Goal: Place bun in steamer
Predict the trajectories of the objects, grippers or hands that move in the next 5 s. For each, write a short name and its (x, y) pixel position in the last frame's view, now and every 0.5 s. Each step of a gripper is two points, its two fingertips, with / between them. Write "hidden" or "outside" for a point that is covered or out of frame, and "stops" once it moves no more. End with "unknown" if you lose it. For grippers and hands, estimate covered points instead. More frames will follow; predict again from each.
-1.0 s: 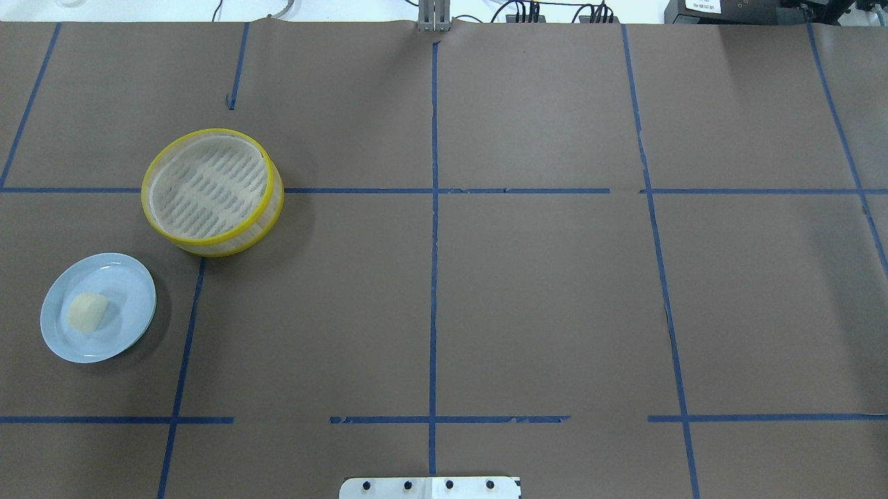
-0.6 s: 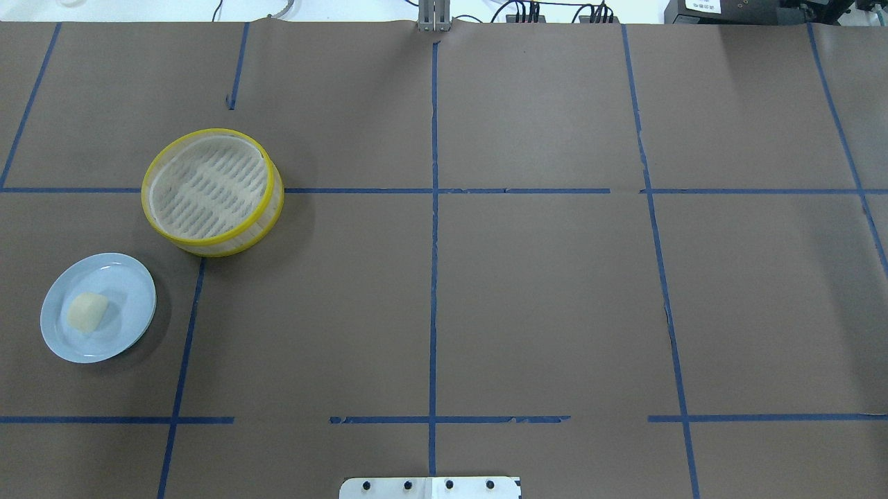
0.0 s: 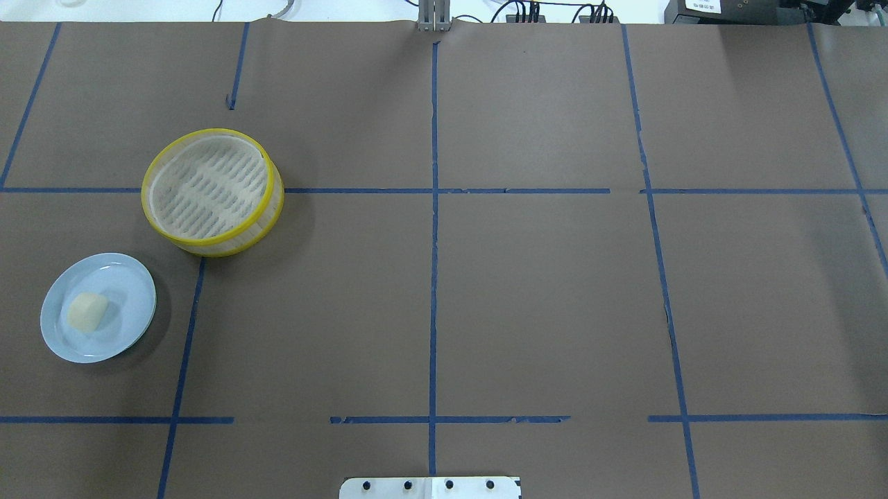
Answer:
white bun: (87, 312) (87, 312) (87, 312) (87, 312) (87, 312) (87, 312) (87, 312) (94, 289) (113, 220) (164, 181) (200, 181)
robot's left gripper: outside outside outside outside/(54, 295) (40, 325)/(95, 328) (59, 320)/(109, 324) (66, 311)/(109, 316) (80, 310)/(102, 313) (100, 224)/(120, 225) (171, 156)/(190, 156) (197, 178)/(216, 178)

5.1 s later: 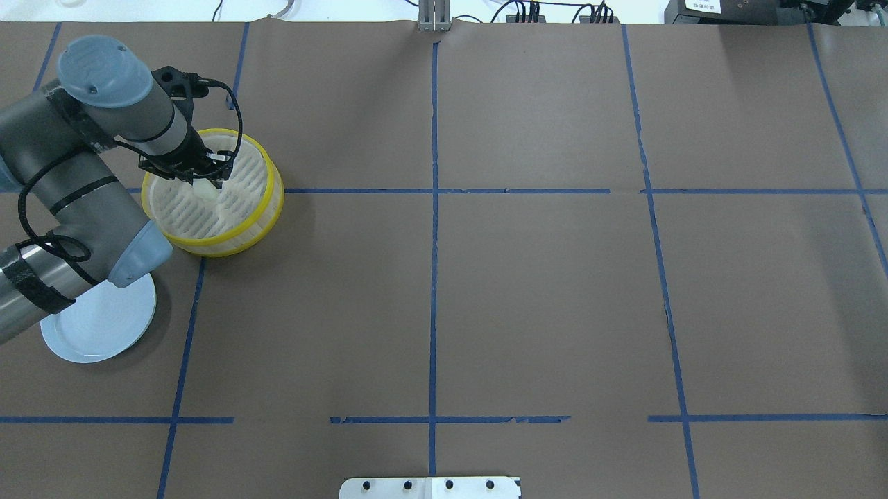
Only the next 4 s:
robot's left gripper: (199, 181)/(218, 182) (204, 195)/(224, 195) (202, 199)/(226, 199) (196, 199)/(232, 199) (136, 153)/(191, 154) outside outside outside outside

